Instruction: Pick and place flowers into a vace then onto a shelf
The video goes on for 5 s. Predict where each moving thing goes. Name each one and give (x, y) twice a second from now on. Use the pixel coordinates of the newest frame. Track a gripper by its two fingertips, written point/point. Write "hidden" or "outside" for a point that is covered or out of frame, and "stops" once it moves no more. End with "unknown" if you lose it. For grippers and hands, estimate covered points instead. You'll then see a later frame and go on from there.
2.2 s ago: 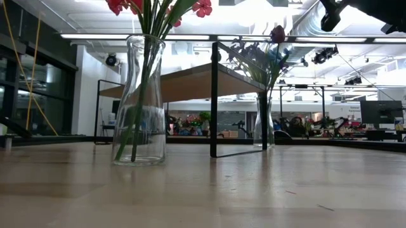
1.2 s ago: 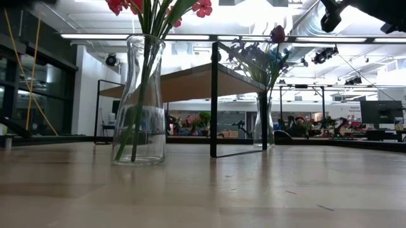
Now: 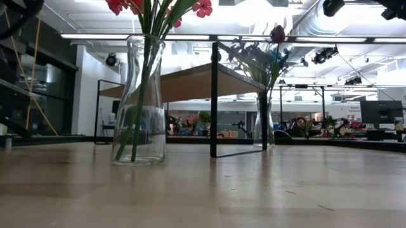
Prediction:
bunch of red flowers: hidden hidden hidden hidden hidden hidden (2, 127) (6, 127) (9, 127) (11, 130) (11, 133)

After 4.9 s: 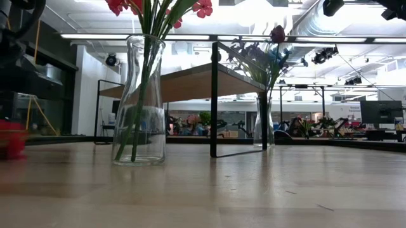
bunch of red flowers: (10, 136) (15, 121) (27, 86) (43, 56) (61, 37) (71, 27) hidden hidden hidden hidden hidden
robot's left gripper: outside outside (21, 73)/(24, 74) (58, 46)/(60, 46) (63, 25)/(65, 24) outside outside outside outside outside outside

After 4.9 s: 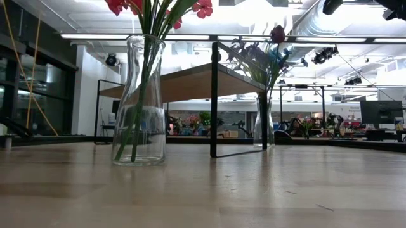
bunch of red flowers: hidden (154, 6) (155, 9) (156, 13) (158, 15) (156, 18) (149, 21) (141, 25) (137, 30) (134, 37) (133, 43)
glass vase with red flowers: (141, 98) (141, 98) (142, 98) (143, 99) (143, 99) (142, 98) (137, 96) (131, 95) stops

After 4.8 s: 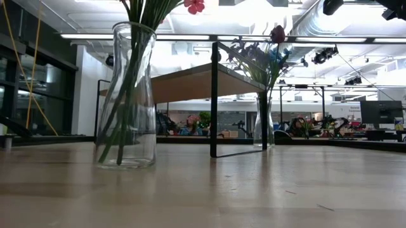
bunch of red flowers: (133, 41) (133, 45) (133, 48) stops
robot's right gripper: outside outside outside outside outside outside outside outside outside outside outside/(376, 5)

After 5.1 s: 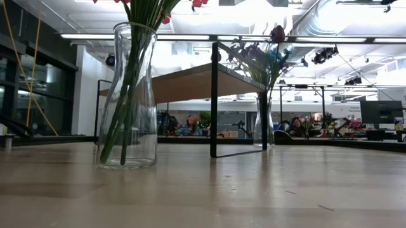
robot's right gripper: outside/(377, 5) (331, 49)/(340, 61) (314, 71)/(320, 85) (305, 74)/(306, 87) (299, 81)/(300, 93) (290, 91)/(292, 100) (282, 98)/(285, 106) (274, 102)/(276, 110) (268, 105)/(270, 112) (265, 106)/(267, 113) (262, 108)/(265, 113)

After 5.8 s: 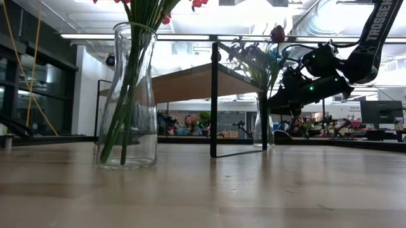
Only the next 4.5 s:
glass vase with purple and blue flowers: (263, 95) (262, 93) (261, 90) (259, 79) (243, 37) (207, 22) (174, 21) (177, 21) (185, 24) (178, 27)
robot's right gripper: (261, 105)/(264, 110) (253, 105)/(256, 110) (254, 107)/(256, 110) (250, 92)/(252, 95) (232, 40)/(234, 44) (194, 19)/(196, 25) (169, 14)/(170, 21) (172, 10)/(171, 18) (182, 17)/(181, 24) (172, 25)/(172, 31)

